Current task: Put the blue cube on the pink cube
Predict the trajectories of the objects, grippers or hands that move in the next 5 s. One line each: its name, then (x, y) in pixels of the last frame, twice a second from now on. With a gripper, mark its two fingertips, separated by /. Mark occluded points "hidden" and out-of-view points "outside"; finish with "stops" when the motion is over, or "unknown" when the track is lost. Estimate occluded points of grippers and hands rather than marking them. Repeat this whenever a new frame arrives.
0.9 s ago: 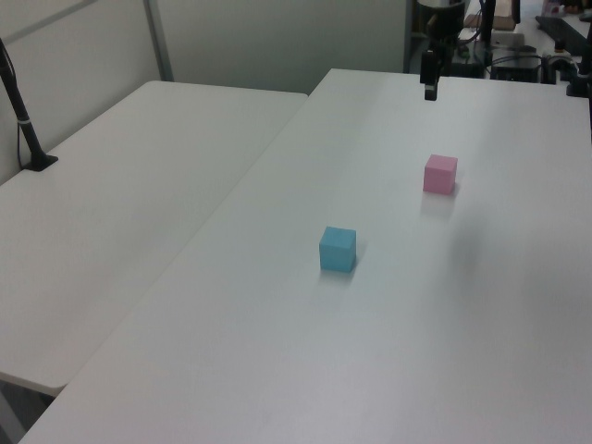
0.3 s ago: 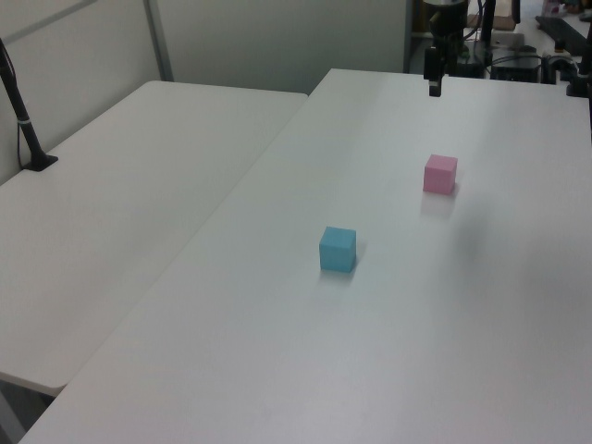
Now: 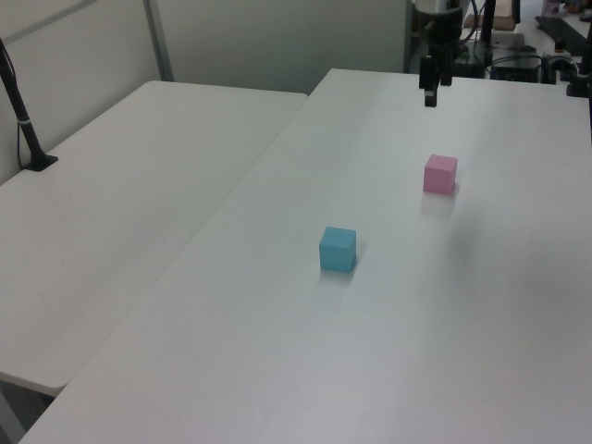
blue cube: (338, 249) (338, 249) (337, 249) (332, 247) (369, 163) (416, 135) (444, 137) (447, 141) (443, 144) stops
gripper: (445, 87)/(431, 106) (396, 148)/(384, 167) (352, 217)/(339, 242) (339, 244)/(329, 265) (359, 164)/(353, 178) (423, 120)/(418, 132) (448, 136)/(444, 148) (451, 137)/(446, 149) (445, 136)/(438, 148) (450, 136)/(438, 155) (465, 75)/(453, 91)

